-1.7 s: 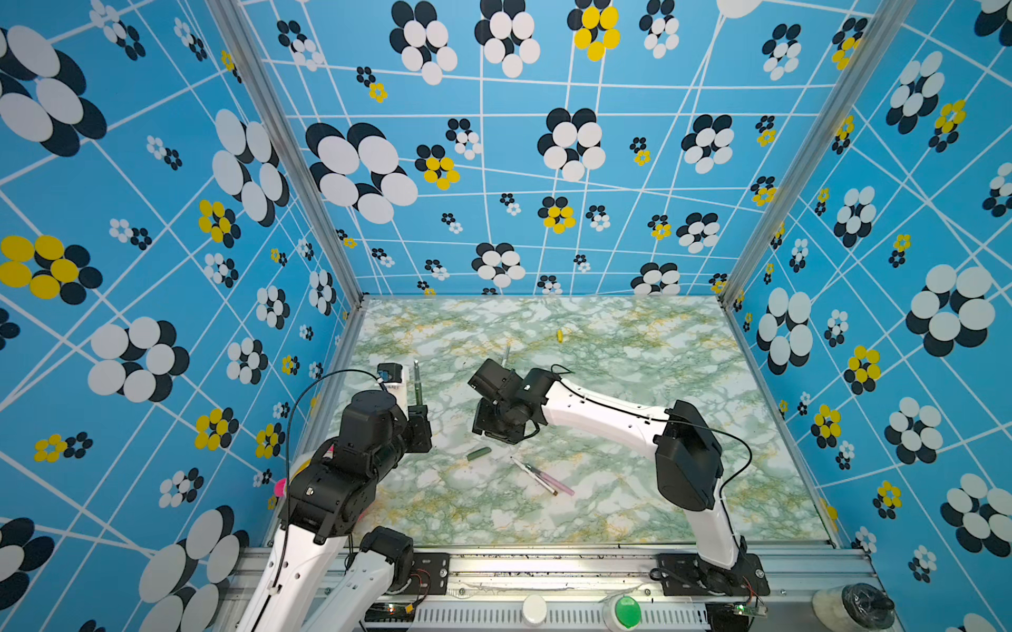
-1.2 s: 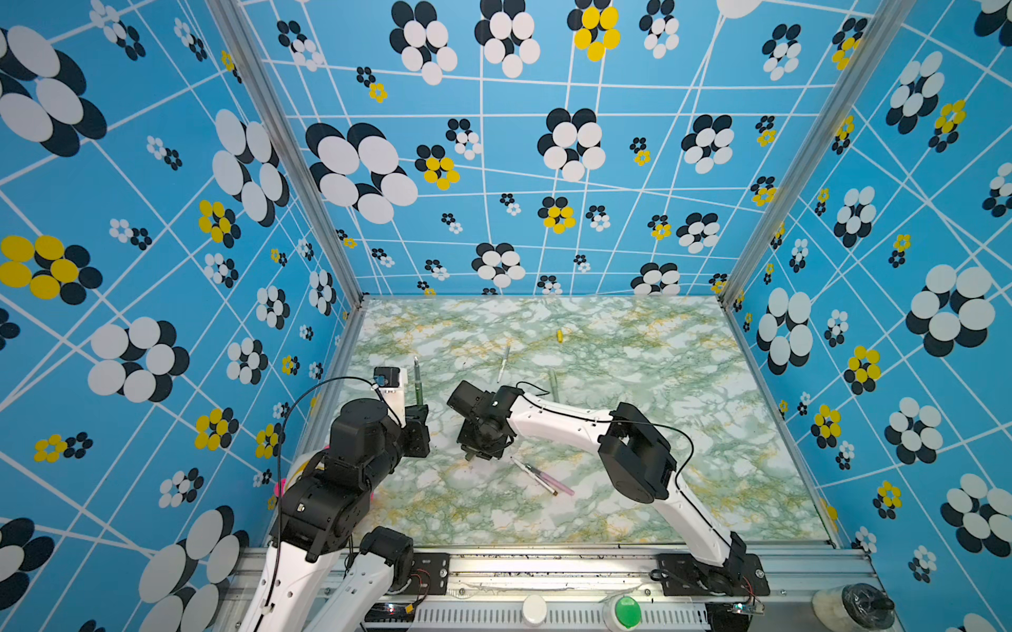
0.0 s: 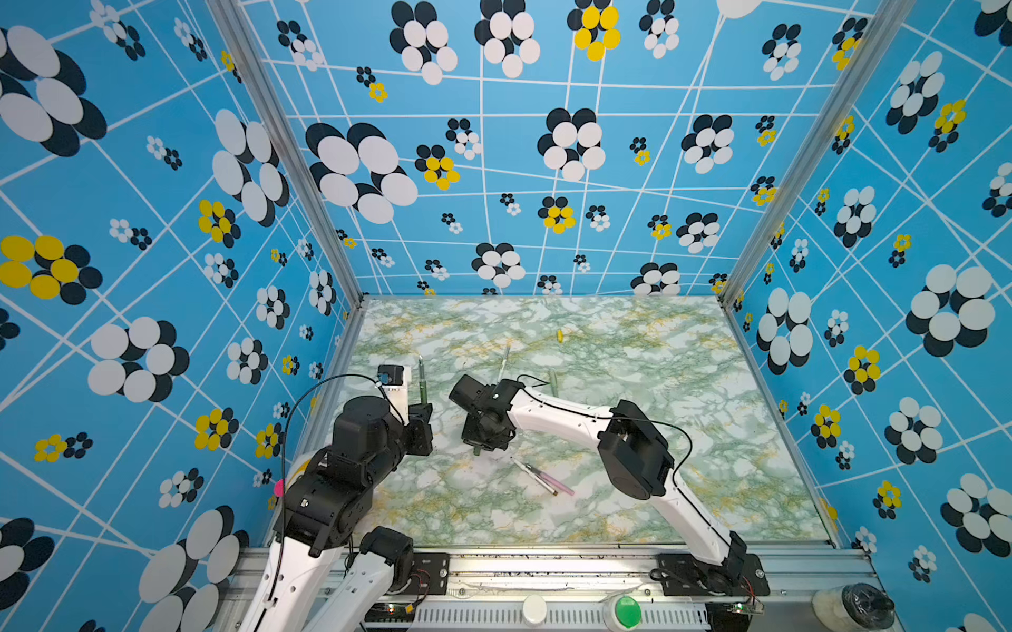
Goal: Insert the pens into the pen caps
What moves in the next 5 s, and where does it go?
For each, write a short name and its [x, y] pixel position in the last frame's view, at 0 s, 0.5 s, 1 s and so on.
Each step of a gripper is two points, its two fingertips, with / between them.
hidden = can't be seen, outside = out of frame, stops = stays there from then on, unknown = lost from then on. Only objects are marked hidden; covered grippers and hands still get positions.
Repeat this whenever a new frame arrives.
dark green pen: [424, 387] [471, 394] [515, 409] [526, 411] [529, 409] [532, 406] stops
dark green pen cap: [478, 450] hidden hidden hidden hidden [547, 360] [546, 362] [546, 363] [544, 365] stops
robot's left gripper: [426, 407]/[431, 407] [467, 408]/[471, 409] [516, 424]/[520, 425] [530, 424]/[534, 425] stops
robot's right gripper: [477, 443]/[481, 444] [513, 372]/[517, 374] [565, 367]/[569, 368] [552, 356]/[555, 357] [547, 359]/[550, 360] [544, 358]/[547, 359] [545, 361]/[548, 363] [544, 359]/[547, 361] [542, 361]/[545, 362] [541, 362]/[544, 363] [537, 370]/[540, 371]

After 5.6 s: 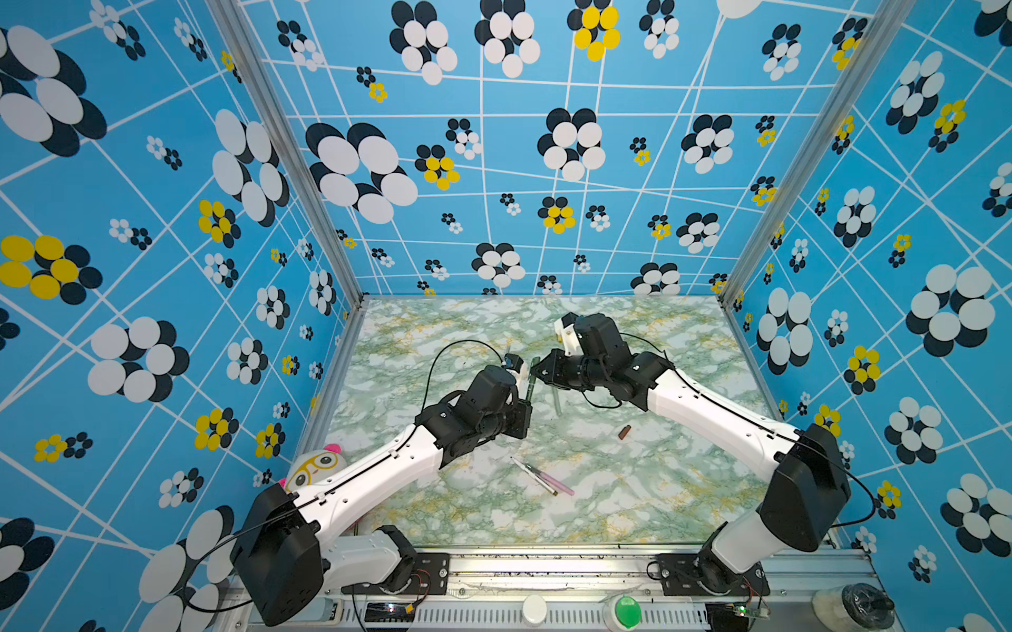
dark green pen: [530, 395] [525, 390] [520, 382] [519, 377] [526, 368] [538, 362] [541, 359] [542, 360] [544, 358] [546, 355] [560, 357]
dark green pen cap: [534, 371] [530, 370] [524, 364] [523, 360] [529, 347] [540, 338] [542, 336] [544, 335] [547, 332] [549, 330] [564, 332]
robot's left gripper: [527, 408]/[531, 409] [523, 401]/[527, 402] [519, 393]/[523, 394] [518, 387]/[522, 388] [524, 384]/[528, 385] [543, 376]/[547, 377] [543, 372]/[547, 374] [545, 374]/[549, 375] [544, 376]/[548, 377] [543, 375]/[546, 377] [517, 386]/[543, 399]
robot's right gripper: [532, 371]/[535, 372] [528, 369]/[531, 370] [522, 364]/[524, 365] [520, 359]/[523, 360] [524, 359]/[529, 361] [532, 367]/[544, 370] [548, 366]/[558, 366] [541, 366]/[550, 367] [538, 366]/[543, 366] [538, 364]/[541, 364] [554, 349]/[558, 350]

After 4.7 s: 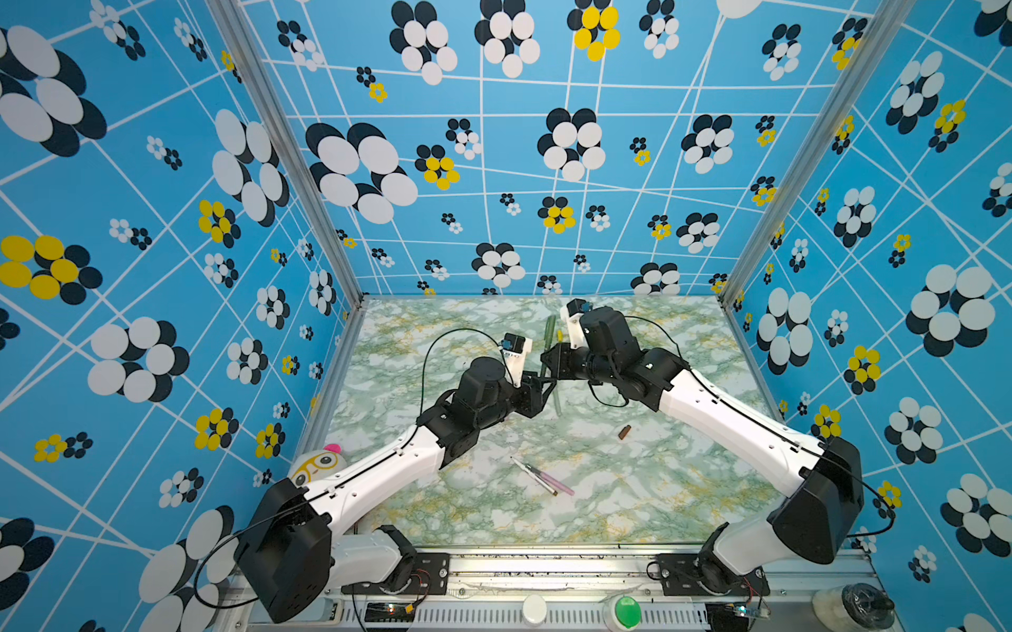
dark green pen: [547, 354] [569, 359] [569, 393] [571, 392] [572, 394] [571, 393] [571, 392] [571, 392] hidden [571, 392] [571, 392]
dark green pen cap: [550, 329] [572, 335] [563, 374] [566, 373] [566, 375] [566, 375] [566, 374] [566, 374] hidden [566, 374] [566, 374]
robot's left gripper: [538, 375]/[556, 381] [499, 390]/[531, 404] [477, 384]/[517, 398] [476, 388]/[515, 399] [476, 389]/[515, 400] [477, 389]/[516, 401] [476, 390]/[515, 402] [459, 398]/[499, 401] [422, 429]/[461, 420] [415, 439]/[454, 427] [416, 438]/[454, 425]
robot's right gripper: [542, 357]/[545, 357] [567, 363]/[570, 363] [568, 394]/[571, 394] [571, 395]/[574, 395] [571, 398]/[574, 398] [570, 396]/[575, 396] [569, 396]/[578, 395] [579, 367]/[592, 367] [525, 463]/[536, 454] [504, 461]/[514, 451] [508, 463]/[516, 454]

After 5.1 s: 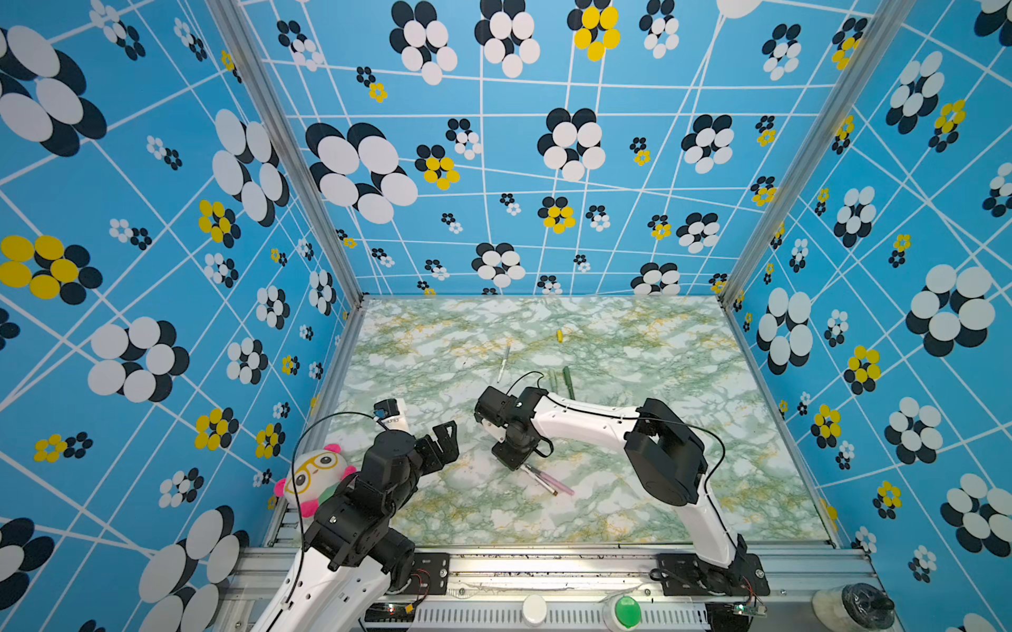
white pen: [533, 476] [533, 476] [528, 478] [524, 459] [527, 434] [533, 419] [534, 413] [532, 411] [527, 410] [524, 416] [530, 423]
robot's left gripper: [416, 438]/[454, 425] [418, 437]/[456, 423] [419, 433]/[456, 420] [425, 426]/[462, 415] [460, 419]/[495, 421] [490, 414]/[517, 425] [520, 411]/[542, 423] [530, 411]/[541, 417] [535, 411]/[538, 413] [526, 420]/[529, 422] [532, 431]/[535, 433]
robot's right gripper: [508, 463]/[516, 455] [510, 463]/[515, 457] [509, 465]/[512, 462] [501, 444]/[504, 442] [515, 405]/[517, 403] [532, 383]/[534, 382] [533, 385]/[535, 384] [534, 382]/[536, 381] [532, 379]/[538, 378] [576, 387]/[592, 388] [614, 430]/[639, 435]

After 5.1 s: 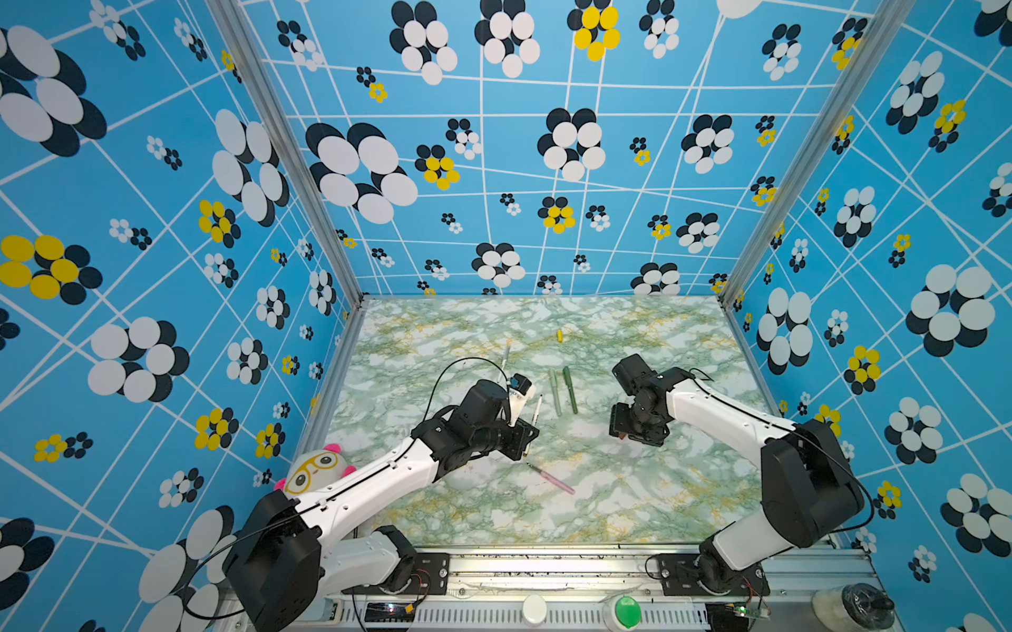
brown pen cap: [625, 431] [623, 431] [610, 420] [595, 403] [595, 403] [592, 400] stops
robot's right gripper: [614, 434]/[642, 440] [603, 432]/[628, 442] [589, 411]/[611, 423] [578, 390]/[598, 403] [582, 398]/[601, 411] [571, 393]/[589, 408] [562, 381]/[579, 396] [574, 377]/[593, 383] [582, 389]/[595, 387] stops

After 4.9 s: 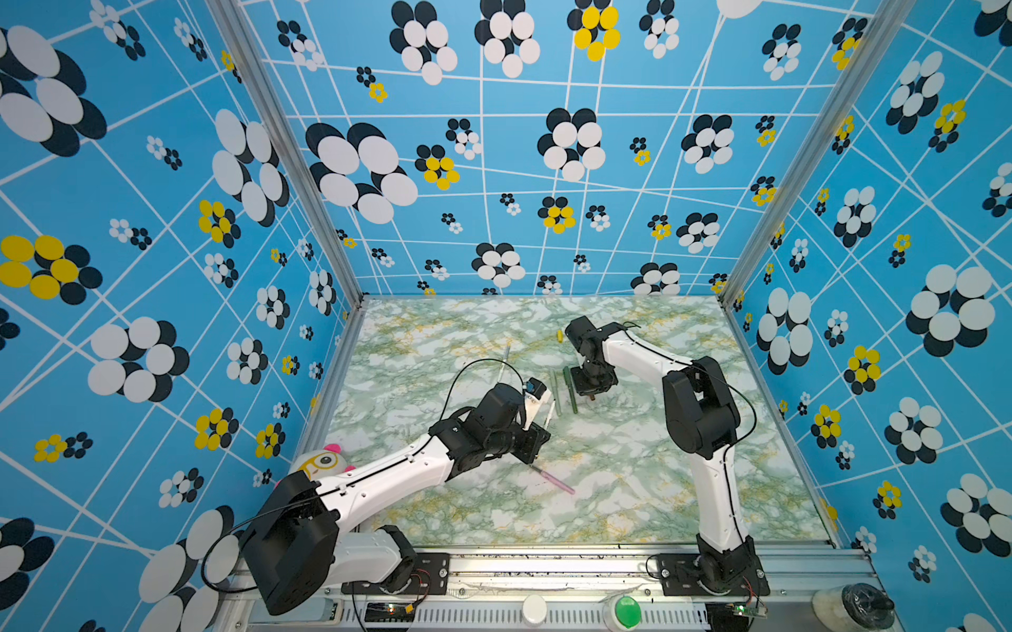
white pen: [544, 425] [549, 428] [563, 433] [574, 430] [582, 427] [582, 422] [582, 422] [580, 420] [582, 419] [578, 419] [573, 419]
brown pen cap: [591, 395] [599, 386] [613, 371] [601, 372] [591, 375] [588, 381] [588, 383] [587, 384] [585, 385] [581, 388] [576, 391]
robot's left gripper: [546, 435]/[549, 437] [550, 436]/[553, 438] [565, 439]/[568, 441] [580, 438]/[583, 439] [586, 434]/[589, 436] [584, 430]/[587, 432] [584, 430]/[587, 431] [583, 428]/[586, 430] [583, 427]/[586, 428] stops
robot's right gripper: [588, 393]/[592, 392] [597, 383]/[600, 383] [613, 366]/[616, 367] [597, 362]/[599, 364] [587, 369]/[589, 370] [586, 373]/[588, 374] [584, 378]/[587, 379] [585, 380]/[587, 381] [582, 382]/[585, 383] stops

